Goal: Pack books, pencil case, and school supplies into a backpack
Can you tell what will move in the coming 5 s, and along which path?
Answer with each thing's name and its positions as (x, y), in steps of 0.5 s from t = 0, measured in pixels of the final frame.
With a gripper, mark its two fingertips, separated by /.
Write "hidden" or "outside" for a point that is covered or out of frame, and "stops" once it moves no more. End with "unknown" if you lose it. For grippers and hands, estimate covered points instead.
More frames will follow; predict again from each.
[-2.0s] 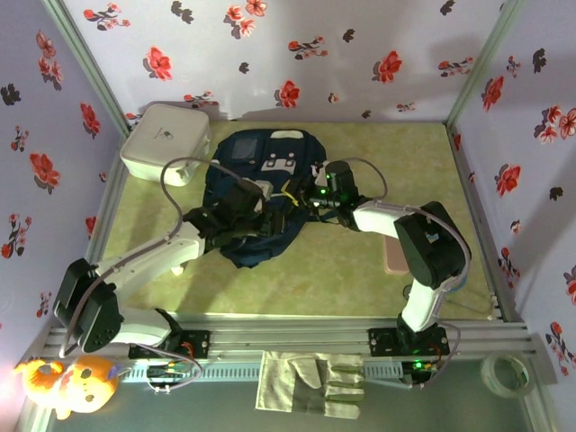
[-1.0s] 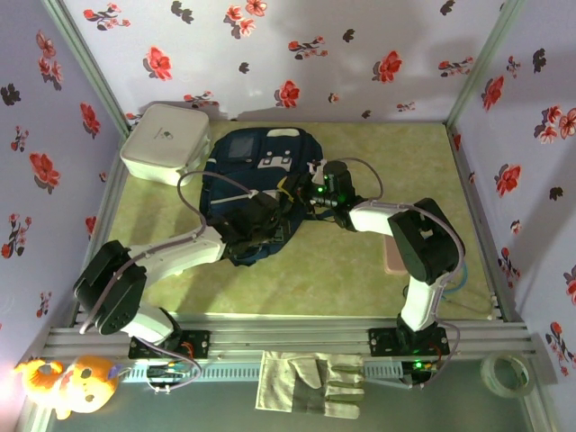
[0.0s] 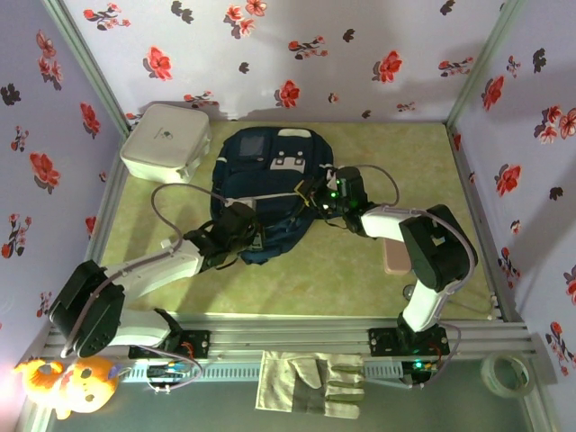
navy blue backpack: (271, 191) (274, 191) (274, 192) (278, 191) (280, 191) (283, 192) (290, 195) (303, 193) stops
left gripper: (258, 222)/(260, 228) (287, 219)/(289, 224) (292, 218)/(293, 221) (279, 221)/(281, 225) (271, 223)/(273, 227) (275, 224)/(277, 227) (278, 223)/(280, 226) (265, 222)/(266, 226) (254, 212)/(256, 216) (249, 194)/(251, 198) (247, 182)/(248, 185)
right gripper: (302, 196)/(304, 200) (304, 198)/(306, 202) (304, 198)/(306, 202) (309, 198)/(310, 202) (312, 196)/(315, 204) (309, 206)/(314, 218) (312, 215)/(315, 222) (326, 212)/(328, 215) (328, 209)/(329, 212) (328, 203)/(329, 206) (326, 201)/(328, 204)

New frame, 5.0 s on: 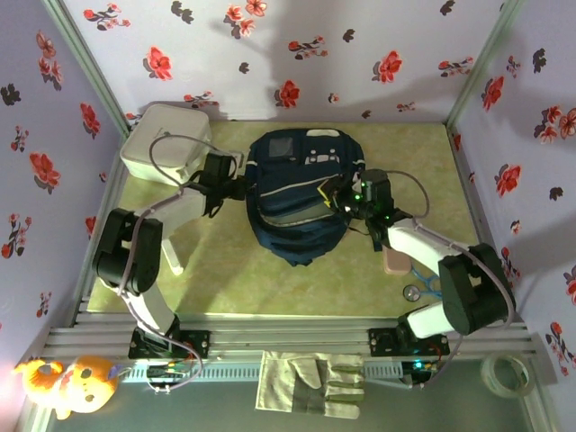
navy blue backpack: (302, 193) (296, 186) stops
pink pencil case: (396, 247) (396, 247) (396, 247) (396, 247) (396, 247) (388, 248) (389, 247) (390, 245) (391, 243) (387, 235) (383, 228)
left gripper: (247, 182)/(248, 185) (222, 182)/(224, 188) (207, 184)/(209, 191) (206, 185)/(209, 193) (207, 186)/(210, 193) (208, 186)/(211, 193) (237, 193)/(240, 197) (266, 200)/(270, 200) (295, 206)/(300, 203) (294, 197)/(298, 195) (293, 188)/(297, 186)
right gripper: (326, 201)/(328, 204) (336, 196)/(341, 205) (360, 209)/(368, 221) (395, 231)/(409, 243) (387, 239)/(409, 245) (379, 240)/(400, 248) (379, 240)/(400, 249) (379, 240)/(400, 249) (379, 239)/(400, 249) (374, 234)/(396, 244) (370, 229)/(392, 239)

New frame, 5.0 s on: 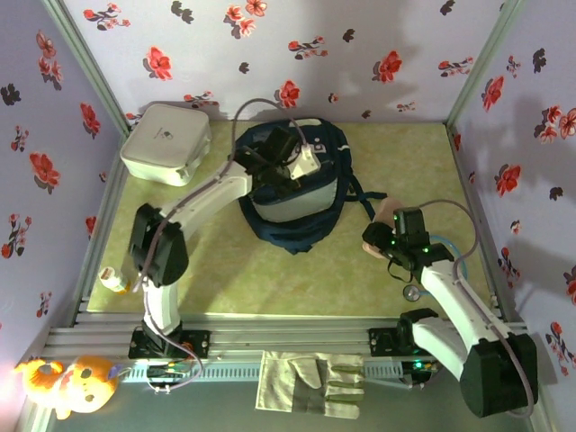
navy blue backpack: (293, 183) (301, 194) (304, 194) (307, 192) stops
pink pencil case: (383, 228) (362, 210) (320, 198) (308, 185) (301, 177) hidden hidden hidden hidden hidden hidden
left gripper: (293, 188)/(297, 186) (304, 174)/(308, 171) (308, 173)/(311, 170) (306, 170)/(310, 167) (305, 168)/(309, 166) (305, 168)/(309, 166) (305, 169)/(309, 166) (307, 175)/(310, 172) (302, 192)/(308, 182) (256, 195)/(255, 186) (265, 205)/(269, 197)
right gripper: (370, 229)/(392, 239) (348, 215)/(370, 223) (307, 201)/(328, 209) (298, 187)/(316, 197) (292, 179)/(308, 190) (288, 177)/(303, 189) (304, 181)/(314, 195) (350, 188)/(359, 203) (356, 193)/(364, 206) (340, 202)/(348, 214) (337, 203)/(344, 213)

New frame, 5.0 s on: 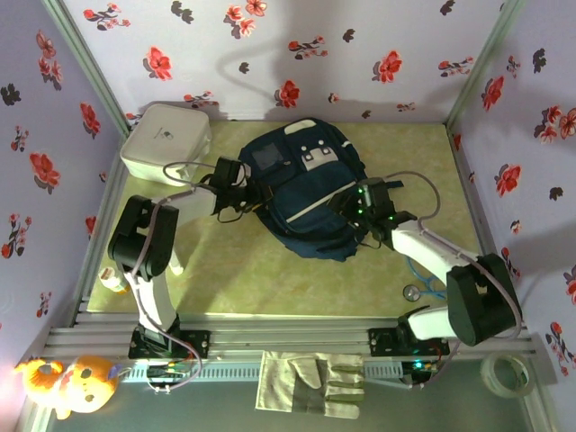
navy blue backpack: (305, 188) (297, 180) (293, 177) (296, 177) (303, 174) (308, 172) stops
left gripper: (265, 205)/(269, 197) (262, 196)/(265, 191) (263, 192)/(265, 188) (270, 189)/(272, 186) (276, 190)/(278, 186) (275, 195)/(278, 190) (273, 187)/(276, 179) (287, 187)/(292, 181) (291, 183)/(296, 178) (293, 177)/(297, 174) (292, 172)/(295, 169)
right gripper: (337, 203)/(344, 213) (330, 183)/(334, 189) (329, 169)/(331, 176) (301, 193)/(301, 199) (291, 204)/(290, 208) (301, 202)/(299, 205) (305, 199)/(303, 204) (317, 202)/(314, 208) (313, 204)/(311, 210) (306, 205)/(303, 211) (301, 198)/(298, 204)

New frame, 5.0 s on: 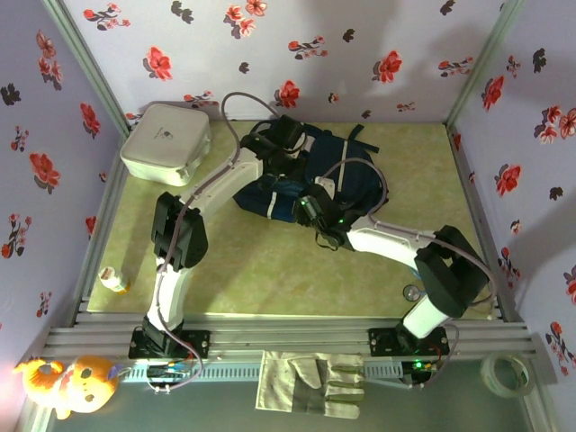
navy blue backpack: (311, 172) (311, 172) (311, 173) (310, 173) (310, 173) (310, 173) (309, 173) (307, 173) (309, 172) (305, 174) (294, 176)
left gripper: (292, 172)/(295, 169) (292, 172)/(295, 169) (290, 173)/(293, 170) (288, 173)/(292, 170) (287, 173)/(291, 170) (287, 173)/(291, 171) (284, 173)/(288, 170) (282, 172)/(285, 169) (283, 172)/(287, 169) (279, 172)/(282, 168) (263, 181)/(266, 172)
right gripper: (301, 198)/(298, 204) (296, 188)/(293, 192) (303, 193)/(301, 196) (311, 193)/(308, 197) (314, 193)/(311, 197) (327, 195)/(324, 198) (335, 193)/(333, 197) (335, 191)/(332, 194) (344, 190)/(341, 194) (334, 199)/(332, 202) (299, 209)/(297, 212)

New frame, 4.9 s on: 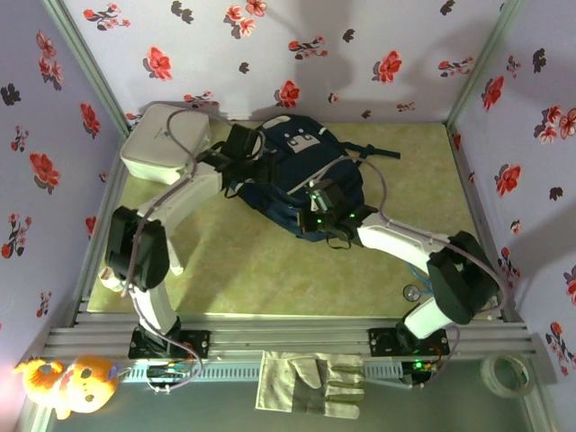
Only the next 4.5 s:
navy blue backpack: (295, 176) (287, 176) (287, 176) (287, 176) (287, 176) (287, 176) (287, 176) (288, 180) (284, 185) (278, 185)
left gripper: (265, 175)/(267, 167) (256, 202)/(258, 193) (257, 199)/(260, 191) (258, 198)/(262, 193) (258, 198)/(261, 194) (257, 198)/(260, 194) (257, 198)/(260, 194) (251, 197)/(252, 190) (233, 201)/(234, 192) (230, 212)/(232, 203)
right gripper: (303, 209)/(301, 212) (283, 208)/(281, 212) (283, 208)/(281, 212) (293, 207)/(291, 212) (299, 206)/(297, 211) (295, 206)/(293, 211) (305, 204)/(303, 208) (305, 209)/(303, 213) (285, 213)/(284, 217) (267, 212)/(265, 215)

